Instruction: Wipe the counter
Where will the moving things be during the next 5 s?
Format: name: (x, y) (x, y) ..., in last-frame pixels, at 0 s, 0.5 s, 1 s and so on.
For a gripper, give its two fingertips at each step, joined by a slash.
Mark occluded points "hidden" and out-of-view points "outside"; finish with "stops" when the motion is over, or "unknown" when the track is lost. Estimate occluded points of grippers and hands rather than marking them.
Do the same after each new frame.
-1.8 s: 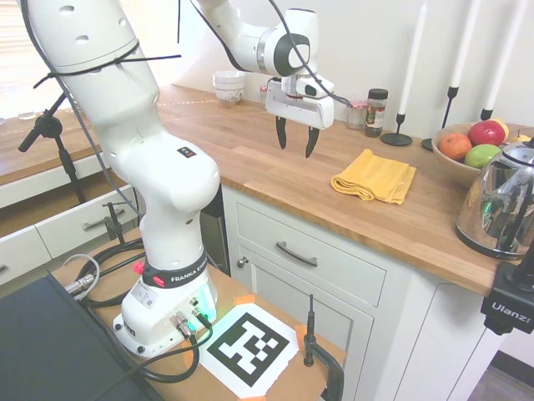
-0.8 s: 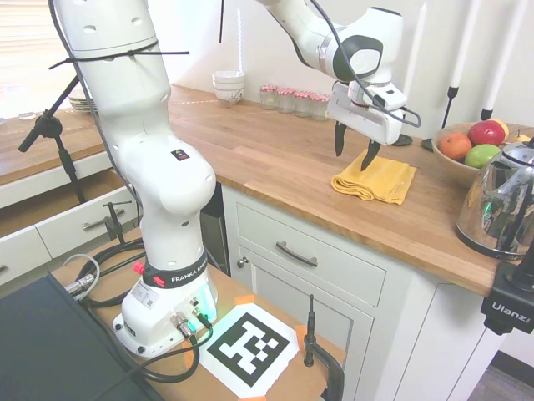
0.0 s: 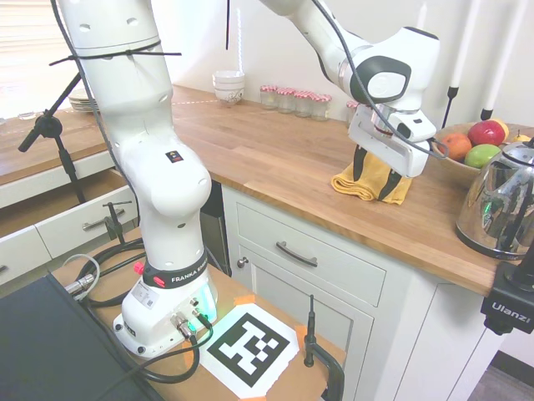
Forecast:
gripper: (381, 196)/(359, 178) (379, 196)/(357, 178) (373, 197)/(357, 183) (367, 191)/(361, 186) (365, 183)/(365, 183) (365, 181)/(365, 181) (364, 180)/(363, 179) (366, 182)/(357, 175) (368, 181)/(351, 169) (378, 177)/(355, 162) (390, 170)/(367, 158)

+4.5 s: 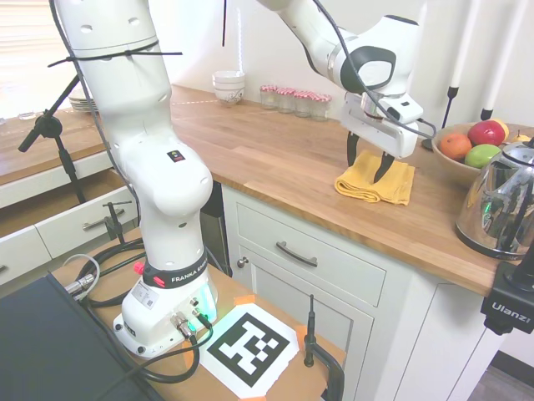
yellow cloth: (376, 179) (376, 179) (376, 179) (376, 179) (376, 179) (376, 178) (375, 177) (375, 176) (351, 165) (319, 153) (285, 143)
gripper: (378, 177)/(355, 162) (390, 170)/(367, 158) (400, 173)/(377, 161) (398, 183)/(375, 170) (397, 183)/(375, 170) (392, 180)/(373, 169) (384, 176)/(377, 172) (381, 174)/(380, 173) (355, 161)/(353, 160) (318, 147)/(316, 147) (289, 139)/(288, 138)

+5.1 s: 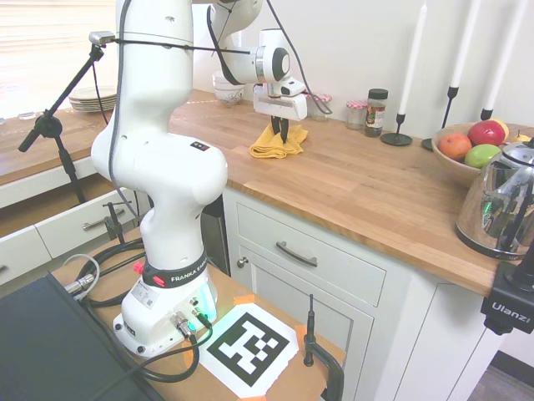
yellow cloth: (278, 141) (261, 140) (265, 140) (280, 144) (314, 152) (347, 161) (370, 170) (380, 175) (379, 177) (377, 180) (377, 181)
gripper: (284, 137)/(282, 137) (266, 135)/(265, 134) (265, 135)/(264, 134) (286, 138)/(285, 137) (326, 148)/(325, 148) (355, 158)/(354, 158) (381, 170)/(379, 169) (386, 173)/(384, 172) (388, 175)/(384, 173) (390, 178)/(379, 171) (395, 171)/(375, 158)

